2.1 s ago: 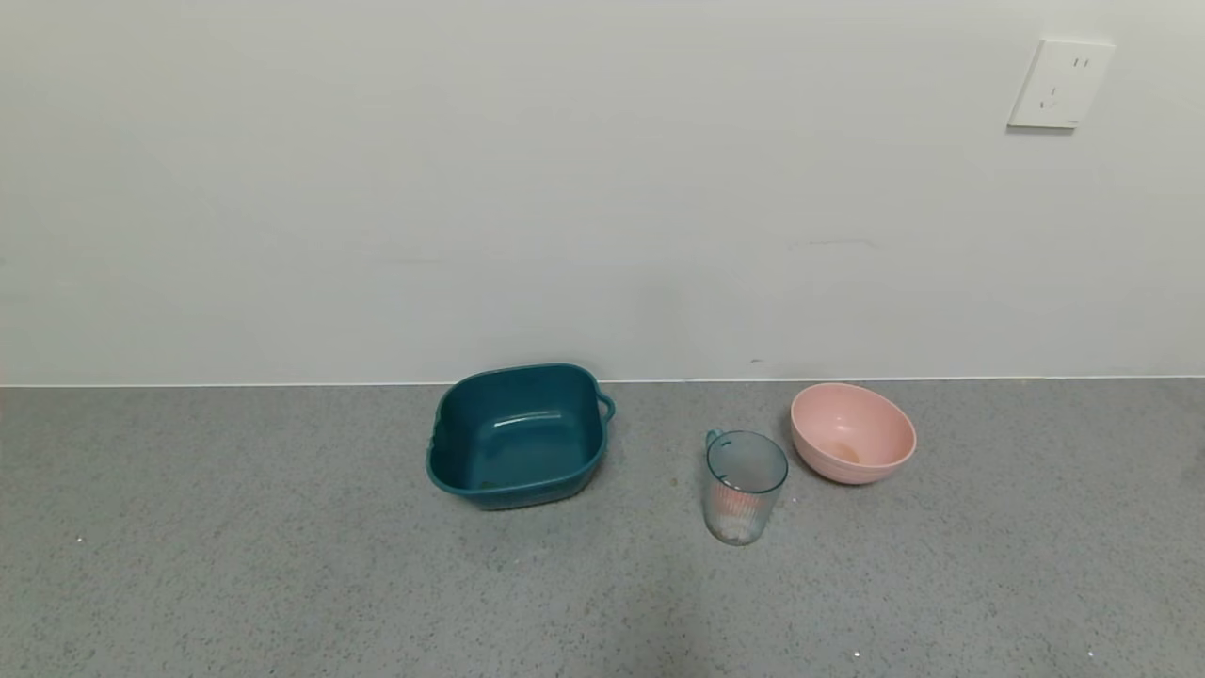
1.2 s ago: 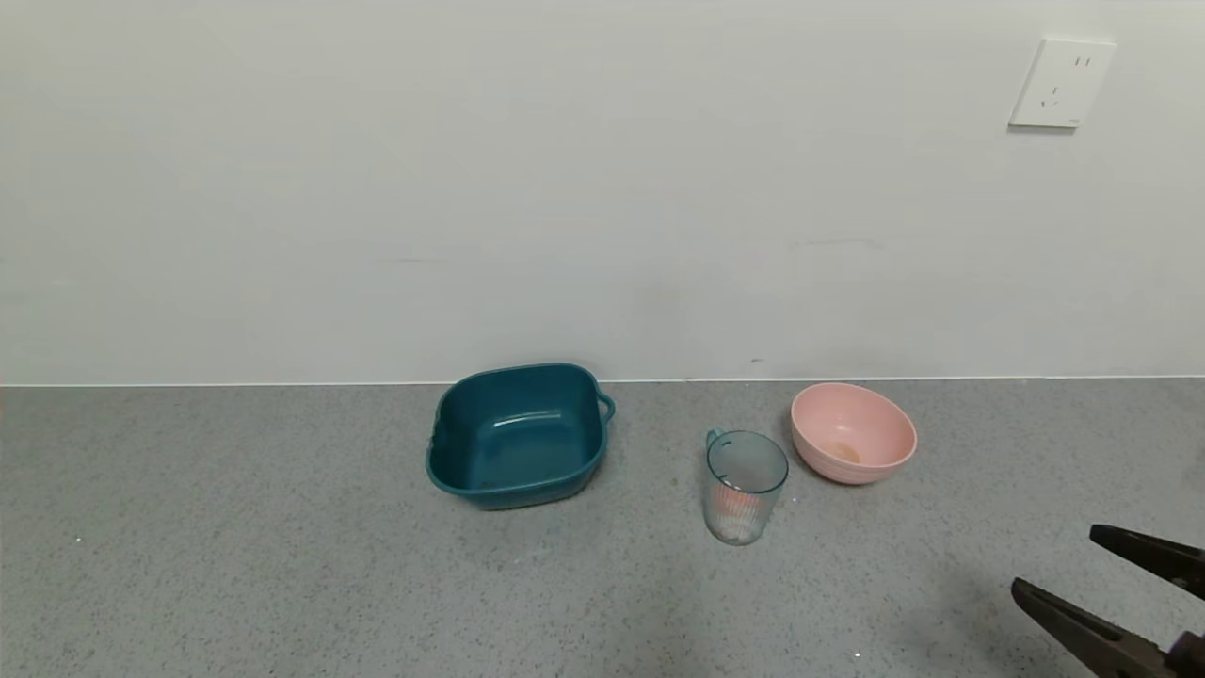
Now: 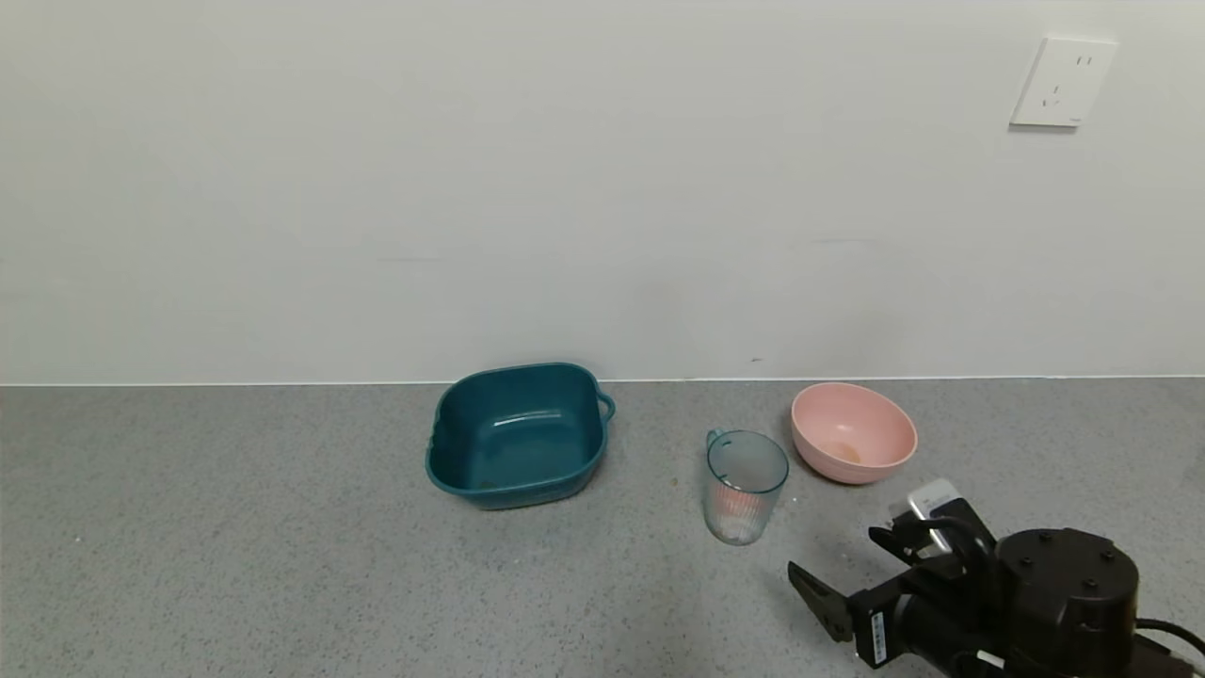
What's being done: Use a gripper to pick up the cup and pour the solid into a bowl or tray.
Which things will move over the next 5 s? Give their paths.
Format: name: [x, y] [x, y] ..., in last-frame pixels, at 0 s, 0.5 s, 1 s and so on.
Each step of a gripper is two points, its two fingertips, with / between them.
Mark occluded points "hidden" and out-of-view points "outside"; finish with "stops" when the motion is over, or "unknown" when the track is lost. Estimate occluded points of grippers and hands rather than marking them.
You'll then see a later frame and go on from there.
clear blue-tinted cup: [744, 486] [744, 486] [744, 486] [744, 486] [744, 485] [746, 484] [746, 484] [748, 482] [746, 478] [755, 450] [796, 411]
red and white solid pieces: [740, 507] [740, 507] [740, 507] [740, 507] [740, 507] [740, 507] [740, 507] [744, 504] [742, 502] [751, 476] [791, 440]
robot's right gripper: [796, 568]/[873, 532] [760, 567]/[833, 533] [736, 538]/[806, 507] [717, 516]/[786, 487] [707, 501]/[775, 472] [709, 499]/[776, 470] [709, 502]/[776, 472] [710, 503]/[777, 472] [715, 496]/[767, 472] [714, 483]/[767, 455] [769, 406]/[827, 383]

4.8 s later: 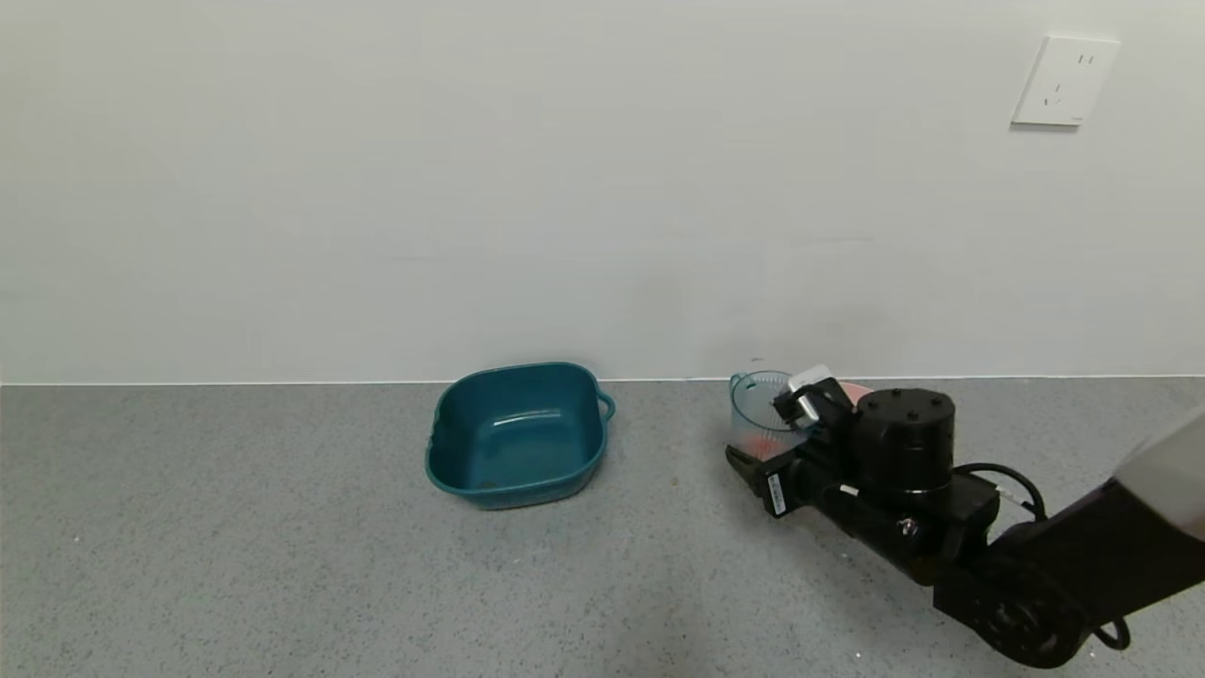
clear blue-tinted cup: [766, 424] [839, 393] [913, 362] [980, 333] [964, 333] [962, 347] [962, 364] [957, 365] [936, 347] [924, 339] [918, 329]
red and white solid pieces: [763, 452] [834, 422] [905, 392] [971, 363] [969, 356] [980, 356] [987, 360] [981, 358] [953, 351] [924, 359] [906, 363]
robot's right gripper: [736, 448]/[792, 422] [838, 353]/[899, 335] [931, 339]/[994, 320] [943, 359]/[1002, 326] [945, 363]/[991, 313] [961, 381]/[985, 322] [979, 390]/[985, 330] [986, 378]/[977, 321] [955, 359]/[938, 305] [937, 353]/[909, 304] [944, 344]/[909, 299]

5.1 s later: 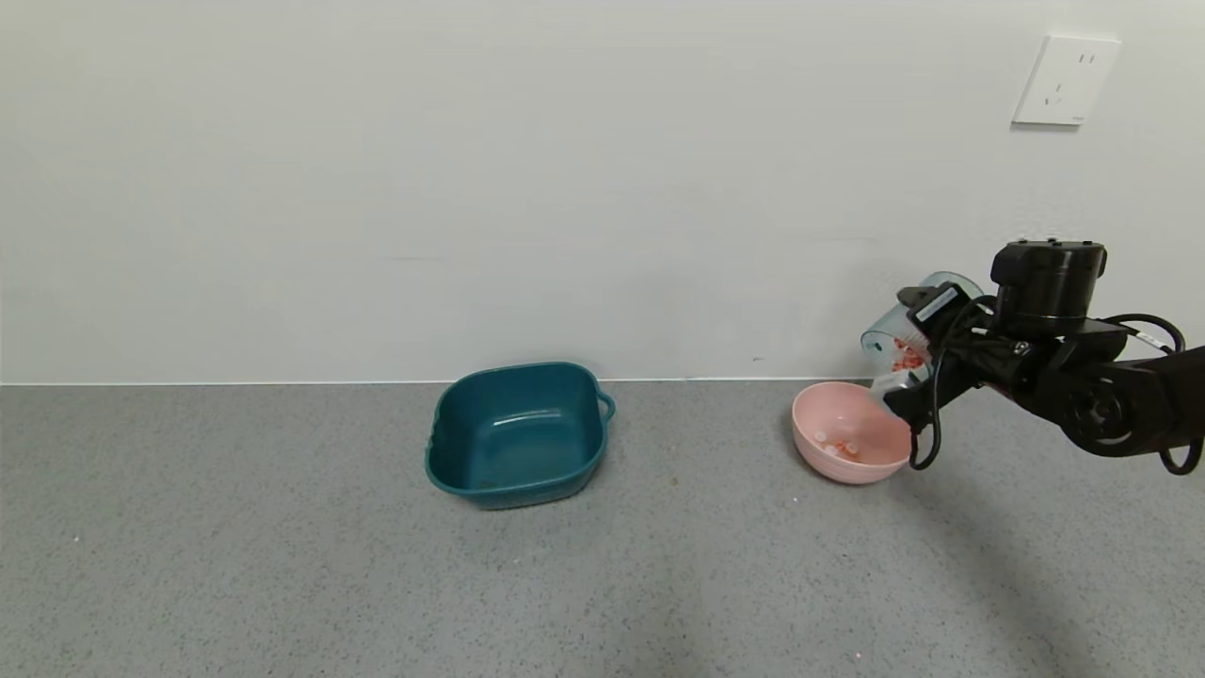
clear blue-tinted cup: [921, 324] [924, 312] [920, 307] [910, 313] [889, 321] [841, 329] [793, 338] [773, 341] [772, 342] [764, 378] [753, 420]
red and white solid pieces: [907, 360] [900, 363] [854, 438] [847, 448] [847, 448] [847, 448] [847, 448] [847, 448] [847, 448] hidden hidden
robot's right gripper: [948, 338]/[910, 294] [948, 320]/[903, 283] [946, 314]/[898, 281] [944, 318]/[900, 280] [923, 343]/[906, 286] [883, 371]/[903, 309] [787, 374]/[835, 324] [728, 374]/[786, 333] [735, 348]/[802, 317] [729, 399]/[793, 373] [721, 445]/[781, 420]

